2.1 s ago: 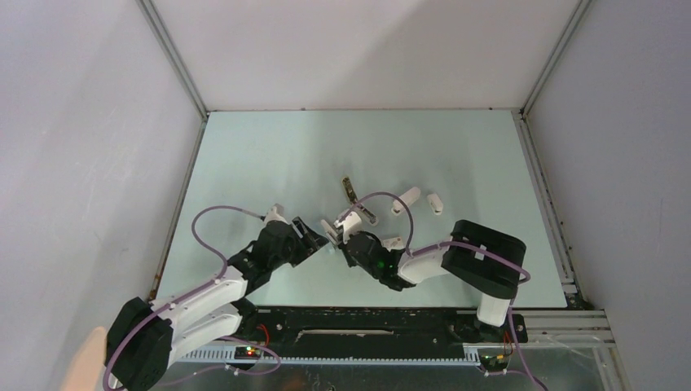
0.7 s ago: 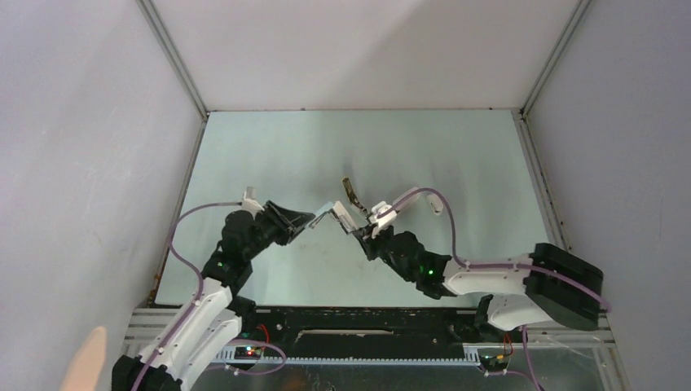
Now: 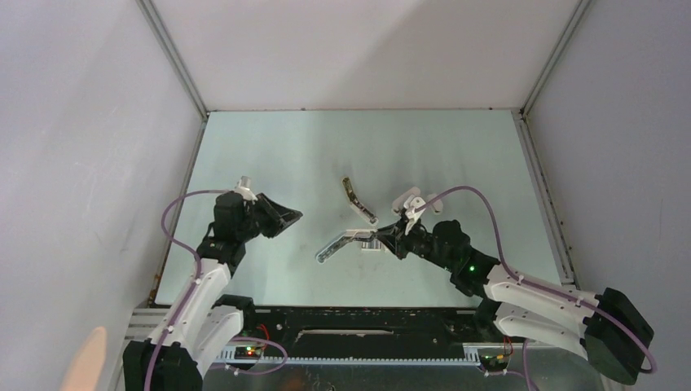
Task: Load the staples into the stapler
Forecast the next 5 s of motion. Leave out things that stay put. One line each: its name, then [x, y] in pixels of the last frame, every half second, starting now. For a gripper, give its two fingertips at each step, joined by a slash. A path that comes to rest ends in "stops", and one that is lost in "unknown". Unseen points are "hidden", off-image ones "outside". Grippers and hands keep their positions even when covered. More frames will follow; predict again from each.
light blue and white stapler: [345, 243] [341, 230] [339, 226] [336, 222] [339, 222] [336, 225] [332, 223] [332, 218] stops
robot's left gripper: [298, 216]/[300, 213] [294, 217]/[309, 210] [303, 227]/[321, 219] [292, 227]/[311, 217] [300, 227]/[316, 216] [304, 221]/[314, 212] [298, 211]/[303, 207] [303, 186]/[311, 185] [323, 193]/[330, 194] [321, 192]/[336, 195] [299, 182]/[326, 182]
robot's right gripper: [374, 233]/[375, 232] [370, 225]/[371, 225] [364, 222]/[365, 222] [363, 219]/[364, 219] [362, 220]/[362, 220] [356, 224]/[357, 224] [354, 223]/[356, 223] [372, 222]/[389, 217] [396, 220]/[420, 210] [398, 227]/[422, 216] [404, 234]/[431, 229]

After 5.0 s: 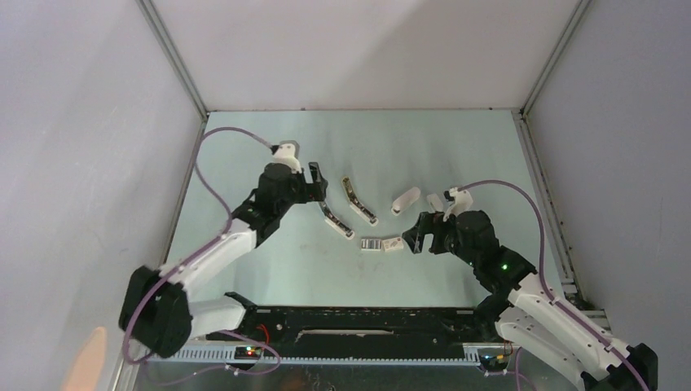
robot's left gripper: [298, 182]/[326, 182] [251, 185]/[283, 178] [227, 194]/[263, 194] [224, 201]/[260, 200] [218, 200]/[255, 198] [218, 200]/[255, 198] [218, 200]/[255, 198] [219, 200]/[256, 198] [219, 201]/[255, 198] [224, 200]/[260, 198] [227, 199]/[262, 198]
robot's right gripper: [404, 234]/[431, 230] [395, 232]/[424, 231] [365, 235]/[395, 229] [359, 239]/[373, 237] [366, 242]/[371, 242] [367, 240]/[372, 240] [366, 241]/[370, 241] [366, 241]/[368, 241] [363, 232]/[366, 232] [341, 215]/[343, 214] [339, 214]/[340, 213]

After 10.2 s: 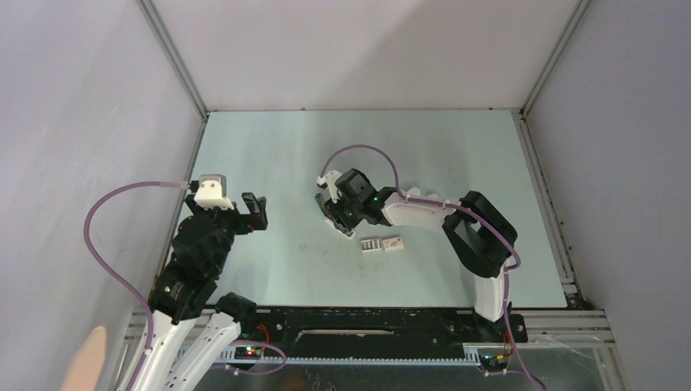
robot's right gripper: [337, 225]/[346, 217] [335, 214]/[344, 206] [337, 217]/[345, 210] [339, 219]/[347, 212] [345, 223]/[353, 216] [350, 226]/[358, 219] [362, 238]/[372, 234] [364, 243]/[374, 241] [368, 243]/[378, 241] stops

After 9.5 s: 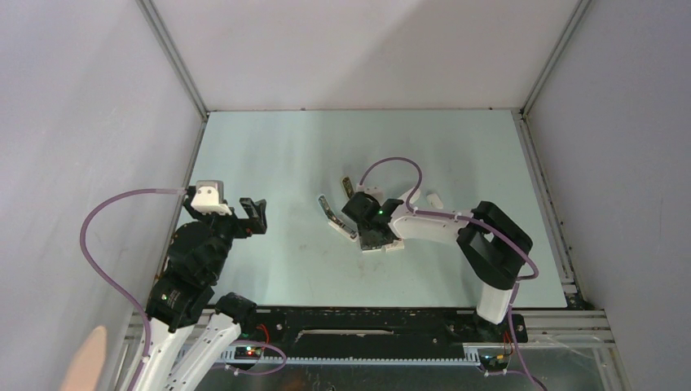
robot's right gripper: [369, 243]/[380, 240] [373, 242]/[380, 241] [374, 242]/[378, 242] [370, 243]/[376, 242] [372, 242]/[378, 240] [371, 242]/[376, 241] [370, 242]/[375, 241] [370, 243]/[375, 242] [370, 244]/[375, 242] [378, 243]/[380, 242] [390, 238]/[392, 238]

